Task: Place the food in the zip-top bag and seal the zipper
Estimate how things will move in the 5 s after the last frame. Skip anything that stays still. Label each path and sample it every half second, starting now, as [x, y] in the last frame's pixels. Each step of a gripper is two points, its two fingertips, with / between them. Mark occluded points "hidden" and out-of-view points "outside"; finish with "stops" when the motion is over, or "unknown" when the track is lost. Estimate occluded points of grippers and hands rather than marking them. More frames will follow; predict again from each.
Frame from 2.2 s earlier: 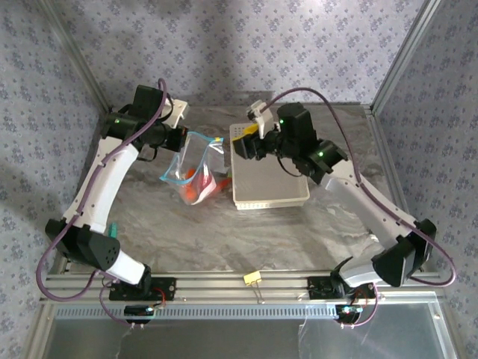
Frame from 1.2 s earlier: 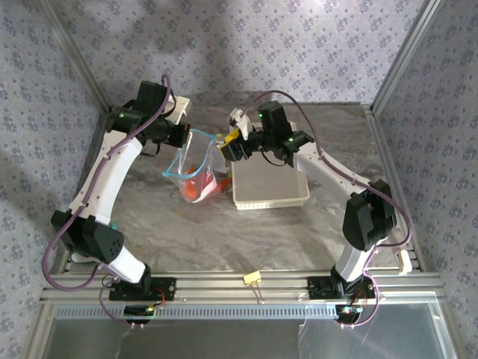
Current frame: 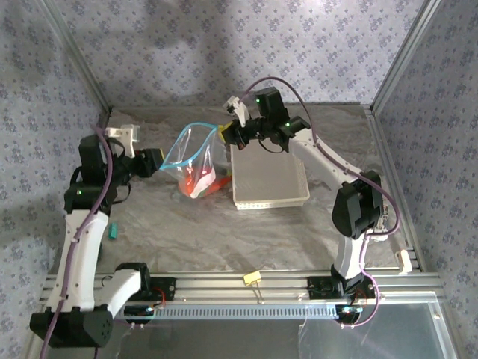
clear zip-top bag with blue zipper: [197, 161] [198, 160] [199, 158] [196, 157] [193, 158] [191, 163] [192, 169] [190, 167] stops
orange carrot: [214, 187] [214, 186] [213, 185] [211, 186] [208, 191] [206, 197] stops
red round fruit: [205, 175] [205, 173] [205, 172] [204, 172] [207, 177] [215, 189] [216, 194] [214, 192] stops
green cucumber: hidden [201, 190] [200, 189] [196, 188] [191, 188] [191, 191] stops
small orange fruit: [187, 187] [187, 186] [187, 185] [184, 182] [180, 178] stops
robot's left gripper: [150, 152]/[161, 152] [150, 166]/[164, 165] [161, 167]/[172, 166] [168, 164]/[173, 163] [150, 137]/[151, 137] [145, 154]/[146, 154] [147, 155]/[147, 155] [143, 148]/[145, 148] [128, 140]/[138, 139] [182, 124]/[191, 128] [200, 124]/[208, 133]
robot's right gripper: [219, 135]/[220, 135] [218, 132]/[218, 132] [217, 131]/[217, 131] [216, 132]/[216, 131] [207, 134]/[208, 134] [225, 147]/[225, 147] [224, 148]/[224, 148] [223, 143]/[223, 143] [221, 144]/[221, 144] [218, 146]/[218, 146] [216, 145]/[216, 145]

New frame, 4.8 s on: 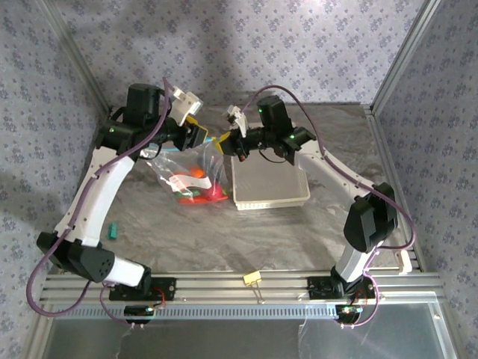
robot's left gripper: [196, 124]/[205, 132] [207, 133]/[214, 142] [213, 135]/[218, 143] [214, 139]/[218, 145] [215, 141]/[218, 146] [216, 142]/[217, 146] [216, 143]/[216, 143] [215, 142]/[215, 142] [212, 140]/[212, 141] [206, 139]/[206, 140] [203, 139]/[203, 139]

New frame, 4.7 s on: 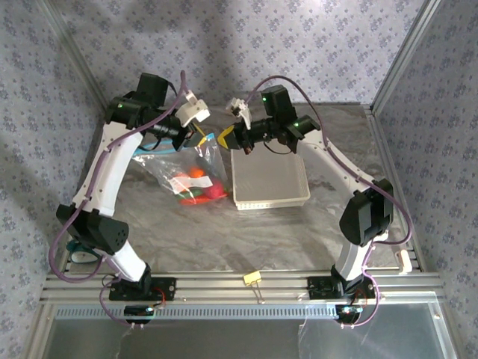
robot's left gripper: [203, 138]/[203, 139] [204, 139]/[205, 139] [205, 139]/[205, 139] [205, 139]/[206, 139] [205, 139]/[206, 140] [205, 138]/[206, 139] [203, 138]/[203, 138] [200, 139]/[200, 140] [192, 137]/[192, 138] [184, 137]/[184, 137] [175, 136]/[175, 136]
robot's right gripper: [219, 141]/[219, 141] [217, 144]/[219, 138] [214, 140]/[214, 139] [211, 142]/[212, 138] [211, 139]/[211, 139] [213, 137]/[213, 137] [215, 136]/[215, 136] [218, 136]/[218, 136] [219, 133]/[219, 133] [221, 132]/[221, 132] [222, 130]/[222, 130]

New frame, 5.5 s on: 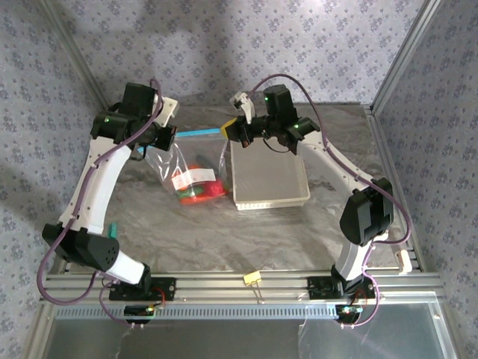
clear zip-top bag with blue zipper: [190, 164] [190, 164] [190, 164] [191, 164] [190, 166] [189, 163] [198, 157] [200, 152] stops
orange carrot: [205, 197] [205, 197] [205, 197] [204, 197] [203, 198] [201, 203] [202, 196] [201, 186] stops
red round fruit: [214, 188] [214, 188] [214, 188] [213, 188] [211, 189] [209, 190] [213, 182] [213, 174] stops
green cucumber: [190, 192] [190, 192] [190, 192] [191, 192] [187, 193] [186, 196] [190, 185] [190, 173] stops
small orange fruit: [180, 179] [180, 180] [180, 180] [180, 179] [177, 180] [178, 184] [187, 172] [189, 163] stops
small orange fruit: [194, 171] [195, 171] [195, 171] [195, 172] [194, 175] [194, 180] [201, 173] [202, 166] stops
robot's left gripper: [168, 137]/[169, 137] [156, 141]/[157, 141] [150, 143]/[150, 143] [145, 147]/[145, 147] [144, 151]/[145, 151] [141, 138]/[141, 138] [163, 119]/[164, 119] [173, 120]/[175, 120] [166, 117]/[173, 116] [138, 121]/[146, 119] [117, 170]/[129, 166]
robot's right gripper: [223, 130]/[223, 130] [224, 130]/[224, 130] [225, 129]/[225, 129] [223, 129]/[224, 129] [215, 135]/[215, 135] [215, 117]/[215, 117] [224, 108]/[225, 108] [228, 111]/[239, 110] [240, 97]/[256, 95] [284, 130]/[302, 131] [293, 153]/[311, 157]

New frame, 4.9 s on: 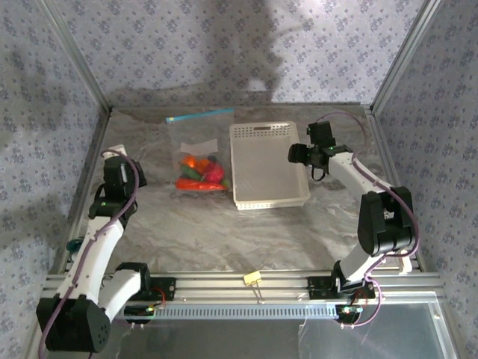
robot's left gripper: [122, 170]/[134, 166] [112, 173]/[124, 168] [112, 174]/[124, 169] [108, 176]/[136, 166] [121, 181]/[147, 174] [125, 178]/[151, 172] [128, 176]/[154, 172] [138, 175]/[164, 174] [138, 173]/[163, 172] stops
robot's right gripper: [293, 155]/[311, 158] [284, 155]/[300, 161] [280, 155]/[295, 161] [301, 136]/[320, 138] [310, 151]/[332, 152] [314, 158]/[336, 160] [325, 160]/[348, 163] [324, 163]/[348, 166] [323, 181]/[345, 182] [319, 173]/[341, 174] [320, 171]/[346, 172]

